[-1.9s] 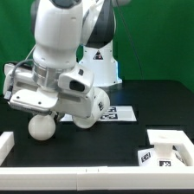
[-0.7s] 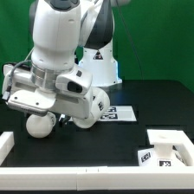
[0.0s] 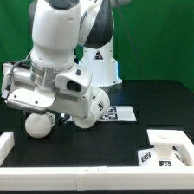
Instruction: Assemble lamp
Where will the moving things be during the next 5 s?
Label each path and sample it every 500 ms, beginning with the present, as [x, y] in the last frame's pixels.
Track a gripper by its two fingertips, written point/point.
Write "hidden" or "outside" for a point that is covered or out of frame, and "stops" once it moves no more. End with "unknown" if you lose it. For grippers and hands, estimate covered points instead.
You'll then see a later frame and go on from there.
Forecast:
robot gripper: [25, 114]/[62, 124] [25, 86]/[58, 102] [47, 87]/[60, 104] [55, 89]/[50, 103] [60, 90]/[34, 99] [64, 95]/[26, 100] [66, 103]/[24, 102] [63, 106]/[20, 102] [57, 106]/[17, 101] [56, 111]/[18, 106] [54, 117]/[17, 111]

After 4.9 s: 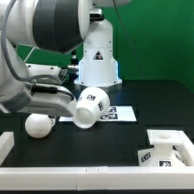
white lamp bulb: [40, 124] [40, 124] [40, 124] [40, 124] [40, 122] [41, 122] [45, 121] [48, 121] stops
robot gripper: [53, 116]/[16, 111] [56, 119]/[19, 113] [55, 122]/[18, 115] [56, 123]/[22, 118] [53, 123]/[26, 119] [54, 123]/[27, 119] [65, 114]/[30, 109] [68, 113]/[31, 107] [66, 116]/[31, 111] [61, 121]/[33, 116] [61, 120]/[34, 116]

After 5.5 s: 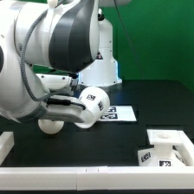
white lamp bulb: [51, 121] [52, 120] [52, 120] [52, 120] [52, 120] [52, 120] [52, 120] [53, 120] [61, 110] [81, 84] [91, 75]
robot gripper: [63, 117]/[36, 112] [57, 116]/[43, 113] [64, 114]/[36, 110] [68, 107]/[35, 105] [71, 106]/[33, 104] [70, 114]/[33, 112] [70, 119]/[35, 118] [67, 120]/[38, 118] [75, 109]/[47, 108] [98, 83]/[66, 84] [108, 72]/[75, 74]

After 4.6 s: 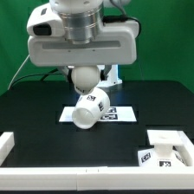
white lamp bulb: [85, 79] [99, 70] [131, 51] [143, 60] [155, 74] [165, 81] [170, 91] [166, 101] [168, 111] [167, 112] [166, 112]
robot gripper: [102, 77]/[70, 79] [116, 66]/[82, 68] [150, 41]/[113, 48] [163, 49]/[125, 56] [176, 62]/[136, 69] [186, 69]/[145, 76] [191, 79]/[150, 85] [188, 88]/[146, 95] [190, 99]/[148, 104] [192, 100]/[145, 106] [192, 97]/[142, 103]

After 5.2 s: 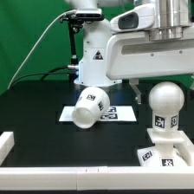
white lamp bulb: [166, 112] [168, 112] [169, 112] [168, 113] [166, 113] [166, 113] [164, 113] [164, 114] [165, 115] [166, 115] [167, 116]
robot gripper: [192, 95]/[142, 101] [192, 99]/[147, 104] [191, 104]/[150, 104] [168, 103]/[168, 107] [150, 101]/[184, 112] [192, 102]/[141, 102] [187, 104]/[142, 108] [178, 104]/[151, 111] [165, 105]/[164, 112] [153, 105]/[177, 114] [160, 103]/[174, 112]

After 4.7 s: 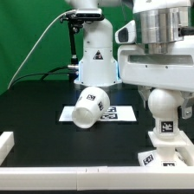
robot gripper: [148, 105]/[182, 115] [167, 102]/[168, 110] [187, 99]/[153, 106] [190, 100]/[152, 106] [188, 101]/[153, 107] [187, 104]/[148, 105] [183, 107]/[144, 103] [188, 105]/[144, 104] [192, 103]/[146, 105] [192, 102]/[154, 106] [186, 101]/[155, 110]

